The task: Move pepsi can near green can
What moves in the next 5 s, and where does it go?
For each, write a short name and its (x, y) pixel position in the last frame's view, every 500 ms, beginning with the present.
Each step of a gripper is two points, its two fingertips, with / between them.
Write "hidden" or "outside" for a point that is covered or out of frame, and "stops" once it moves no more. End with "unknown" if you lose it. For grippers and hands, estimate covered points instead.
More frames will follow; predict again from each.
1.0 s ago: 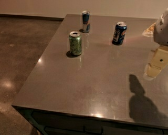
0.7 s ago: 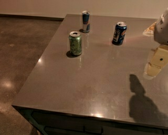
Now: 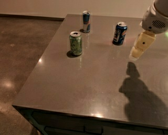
blue pepsi can: (119, 33) (119, 33) (119, 33) (119, 33) (119, 33) (120, 33) (120, 33) (112, 33) (105, 33) (99, 37) (92, 40)
robot gripper: (133, 59)/(140, 25) (126, 51)/(139, 22) (120, 42)/(136, 20) (117, 38)/(133, 20) (113, 34)/(129, 20) (113, 33)/(125, 23) (115, 33)/(121, 28) (108, 33)/(114, 28) (101, 33)/(107, 28) (95, 38)/(101, 32) (89, 42)/(96, 36)

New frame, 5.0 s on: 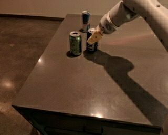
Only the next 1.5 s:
blue pepsi can: (92, 40) (90, 42) (89, 42) (89, 42)
robot gripper: (89, 42)/(96, 36) (87, 45)/(94, 38) (86, 47)/(94, 33) (85, 50)/(95, 29)

